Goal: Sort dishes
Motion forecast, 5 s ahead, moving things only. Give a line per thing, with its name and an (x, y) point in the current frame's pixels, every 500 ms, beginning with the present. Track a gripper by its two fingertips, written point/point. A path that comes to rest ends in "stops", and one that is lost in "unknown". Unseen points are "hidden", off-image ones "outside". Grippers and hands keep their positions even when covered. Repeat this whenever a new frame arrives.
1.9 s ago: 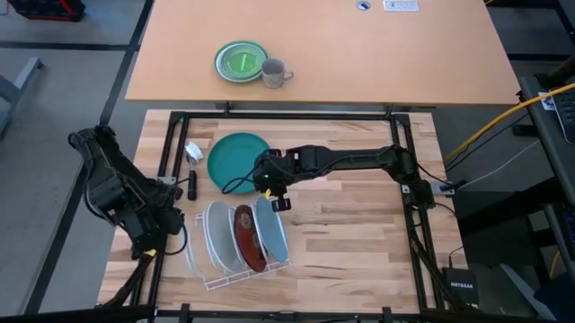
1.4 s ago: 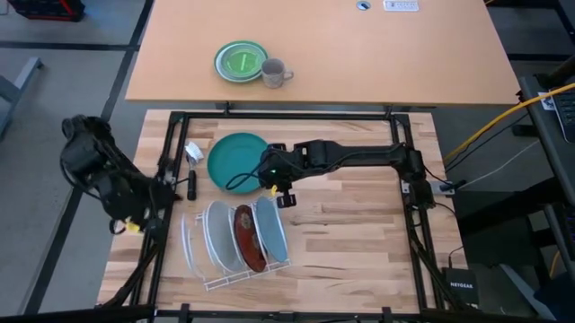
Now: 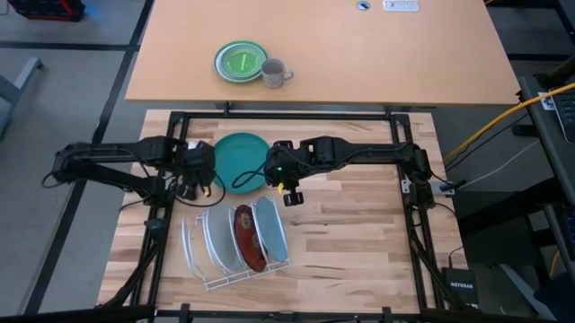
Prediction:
teal plate: (239, 163) (239, 163) (240, 163) (239, 160) (237, 155) (233, 154) (229, 155) (225, 156) (228, 164) stops
robot's left gripper: (207, 170)/(203, 177) (211, 172)/(207, 179) (212, 175)/(208, 181) (216, 178)/(211, 183) (218, 178)/(218, 179) (222, 168)/(222, 168) (204, 160)/(204, 160) (195, 177)/(195, 177) (197, 188)/(197, 188) stops
robot's right gripper: (276, 180)/(275, 176) (276, 180)/(275, 176) (276, 180)/(275, 176) (276, 180)/(275, 176) (275, 180)/(275, 176) (276, 182)/(275, 178) (271, 190)/(269, 186) (251, 178)/(250, 173) (248, 183)/(247, 179) (250, 189)/(248, 185) (252, 190)/(251, 185)

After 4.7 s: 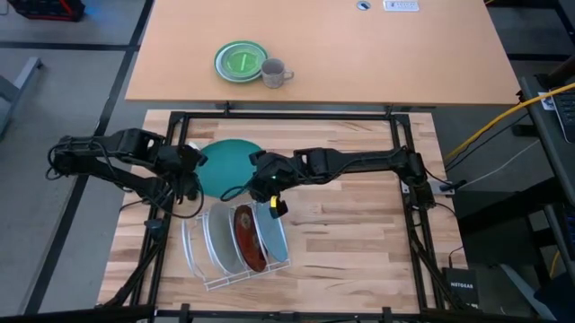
teal plate: (229, 169) (230, 167) (231, 168) (237, 167) (236, 170) (231, 163) (214, 157) (221, 117) (229, 96) (230, 130) (220, 182)
robot's left gripper: (197, 190)/(197, 190) (199, 190)/(199, 190) (199, 190)/(199, 190) (205, 189)/(205, 189) (208, 177)/(206, 180) (202, 150)/(201, 156) (181, 126)/(183, 132) (162, 110)/(166, 115) (159, 110)/(165, 115) (157, 114)/(162, 119) (157, 115)/(162, 120)
robot's right gripper: (250, 193)/(248, 189) (251, 188)/(250, 184) (253, 187)/(251, 183) (253, 193)/(252, 189) (250, 194)/(250, 194) (242, 189)/(242, 188) (220, 185)/(220, 185) (214, 164)/(214, 164) (230, 108)/(230, 108) (232, 170)/(232, 170) (226, 221)/(226, 221)

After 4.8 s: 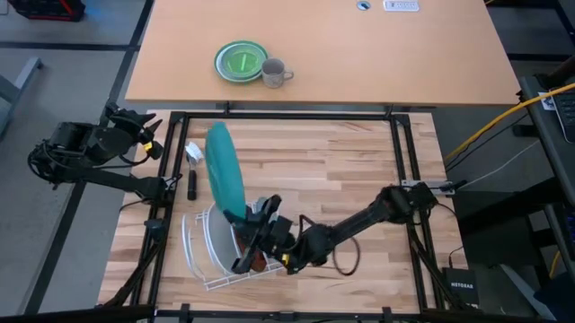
teal plate: (226, 173) (212, 194) (206, 218) (204, 231) (205, 230) (206, 231) (208, 238) (207, 230) (206, 229) (205, 223) (205, 222)
white wire dish rack: (236, 243) (236, 243) (236, 243) (238, 243) (241, 238) (243, 234) (243, 234) (243, 233) (240, 229) stops
gray plate: (226, 237) (226, 237) (226, 237) (227, 237) (230, 234) (232, 231) (232, 231) (232, 230) (229, 227) stops
dark red plate: (250, 239) (250, 239) (250, 239) (251, 237) (253, 231) (255, 225) (255, 225) (252, 220) (248, 214) stops
light blue plate: (271, 229) (271, 229) (271, 229) (272, 228) (274, 221) (275, 214) (275, 214) (275, 213) (273, 210) stops
robot's left gripper: (157, 115)/(162, 120) (157, 115)/(162, 120) (157, 115)/(162, 120) (157, 115)/(162, 120) (157, 115)/(162, 120) (159, 117)/(164, 122) (160, 118)/(165, 123) (161, 118)/(165, 123) (160, 118)/(165, 123) (180, 145)/(182, 151) (201, 169)/(201, 175)
robot's right gripper: (225, 211)/(225, 211) (221, 240)/(221, 239) (217, 262)/(218, 261) (218, 270)/(218, 269) (214, 258)/(214, 258) (208, 252)/(209, 250) (203, 260)/(206, 251) (199, 233)/(203, 225) (199, 239)/(202, 231) (195, 229)/(198, 222) (197, 230)/(200, 222)

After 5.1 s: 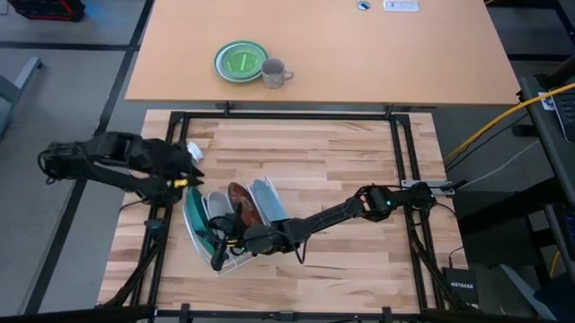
teal plate: (205, 222) (205, 225) (204, 228) (204, 231) (205, 230) (205, 230) (205, 230) (205, 231) (207, 235) stops
robot's left gripper: (203, 176)/(203, 182) (197, 189)/(196, 195) (190, 190)/(188, 196) (200, 191)/(198, 197) (171, 166)/(168, 173) (185, 169)/(184, 175) (209, 185)/(207, 191) (213, 183)/(212, 189) (210, 180)/(209, 186) (208, 164)/(209, 170) (207, 164)/(209, 169)
robot's right gripper: (197, 230)/(200, 223) (197, 230)/(200, 223) (196, 233)/(199, 225) (196, 234)/(199, 226) (225, 204)/(226, 194) (322, 150)/(326, 141) (358, 171)/(362, 164) (348, 195)/(351, 188) (338, 210)/(337, 202) (367, 186)/(366, 178) (362, 195)/(361, 187)

